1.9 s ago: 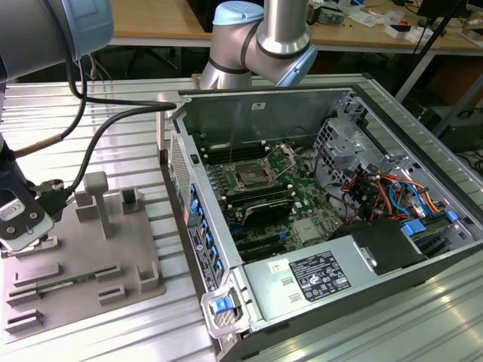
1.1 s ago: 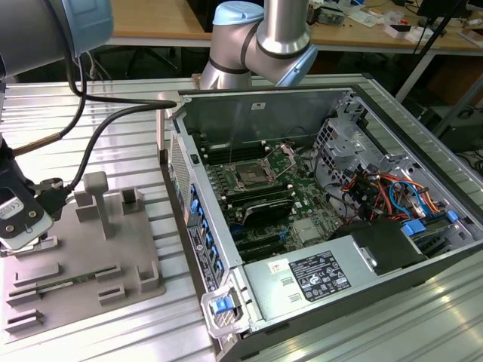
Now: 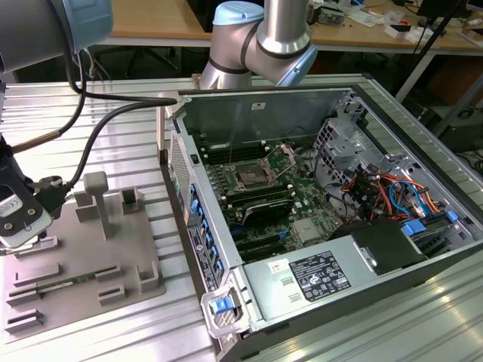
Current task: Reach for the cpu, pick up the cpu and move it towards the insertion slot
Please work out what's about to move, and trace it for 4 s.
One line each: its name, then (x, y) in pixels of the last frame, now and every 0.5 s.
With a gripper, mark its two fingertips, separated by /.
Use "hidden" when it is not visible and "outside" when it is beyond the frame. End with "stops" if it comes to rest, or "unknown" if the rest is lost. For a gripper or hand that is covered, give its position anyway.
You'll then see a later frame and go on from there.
silver CPU chip: (24, 242) (24, 242) (23, 241) (23, 241) (22, 240) (21, 237) (19, 234) (17, 231) (14, 226)
gripper: (45, 236)/(7, 245) (45, 235)/(7, 244) (45, 235)/(7, 244) (45, 235)/(7, 244) (45, 234)/(6, 243) (43, 232)/(4, 241) (42, 230)/(3, 239) (41, 228)/(1, 237) (40, 226)/outside

